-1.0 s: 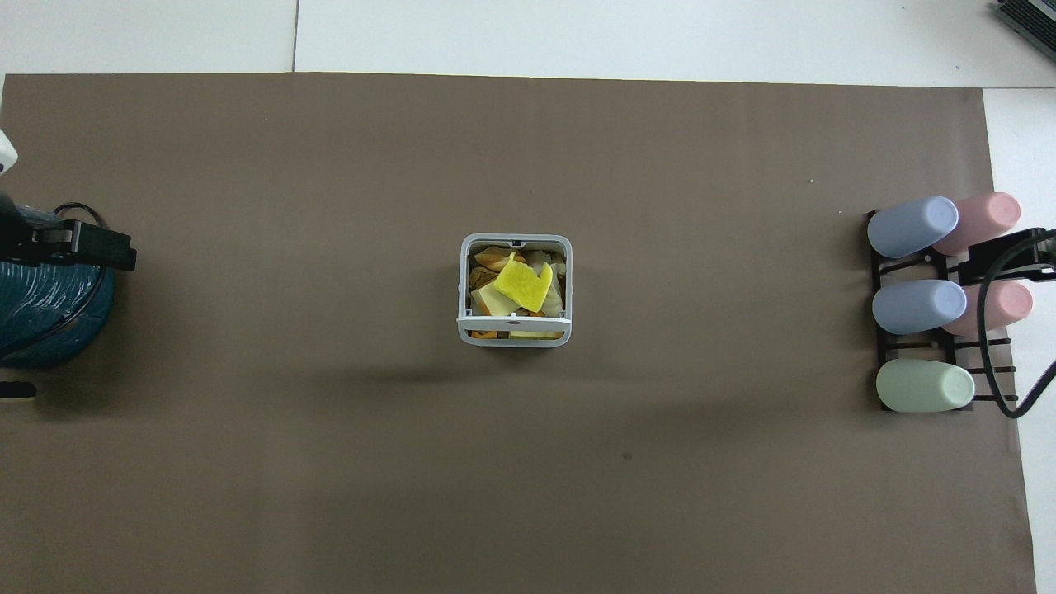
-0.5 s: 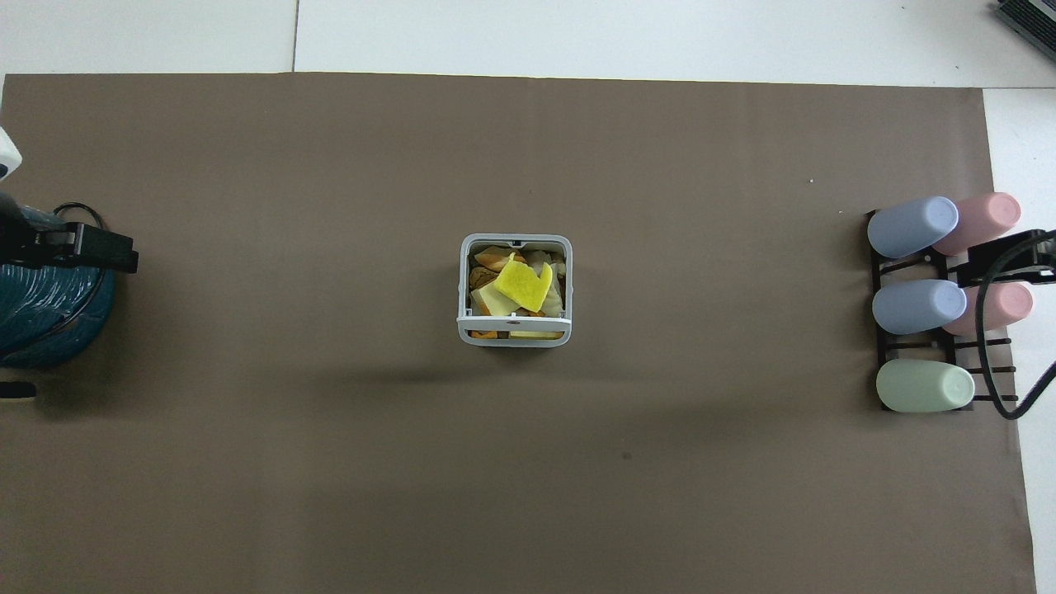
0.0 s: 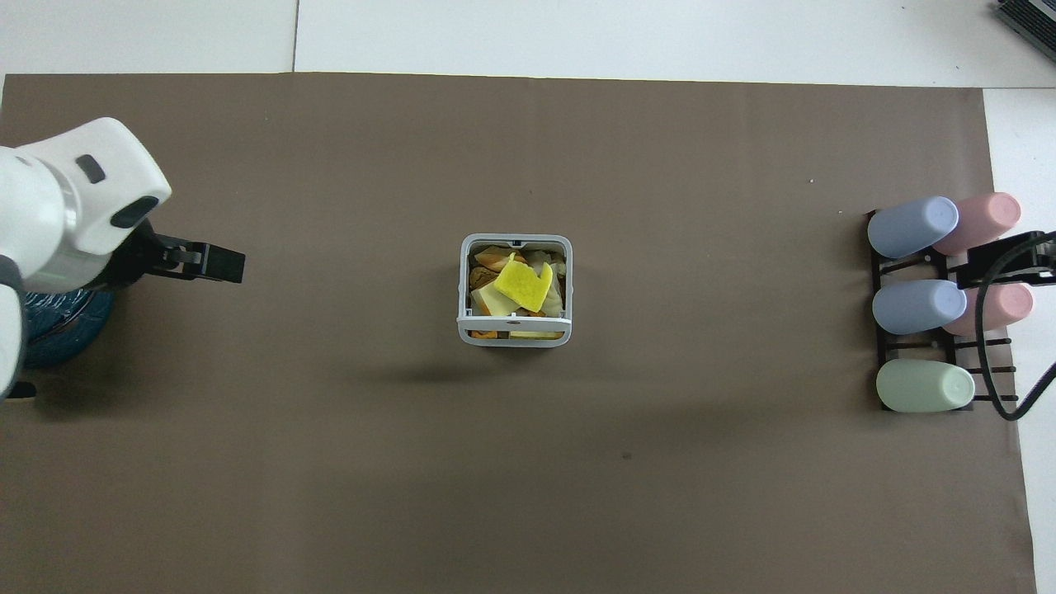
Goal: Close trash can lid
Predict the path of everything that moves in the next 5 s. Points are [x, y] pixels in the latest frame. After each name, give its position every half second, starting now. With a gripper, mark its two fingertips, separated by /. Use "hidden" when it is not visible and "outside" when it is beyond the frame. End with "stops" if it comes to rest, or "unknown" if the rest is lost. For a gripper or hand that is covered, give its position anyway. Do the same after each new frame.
white trash can lid: [515, 325] [515, 325] [515, 325] [515, 316] [515, 296] stops
robot's left gripper: [235, 269]/[150, 258] [379, 328]/[346, 322] [450, 345]/[449, 344] [483, 313]/[482, 313] [496, 275]/[495, 274] [507, 272]/[506, 272] [517, 269]/[516, 269] [524, 267]/[524, 267] [440, 286]/[438, 286] [324, 257]/[269, 255] [222, 228]/[142, 229]

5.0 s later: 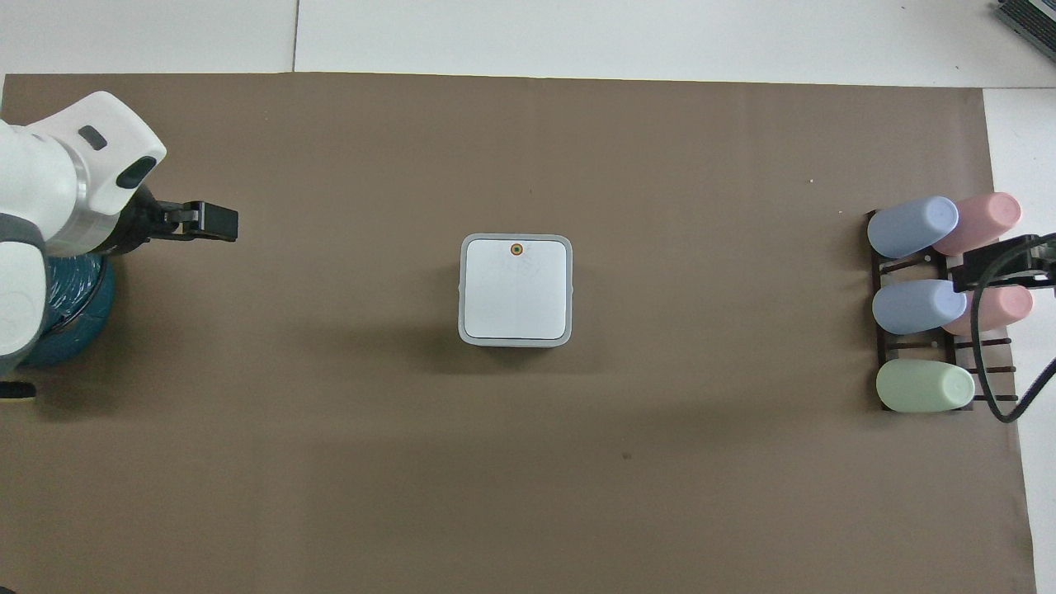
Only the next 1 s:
robot's left gripper: [225, 228]/[144, 229] [106, 221]/[14, 219] [99, 223]/[4, 220]

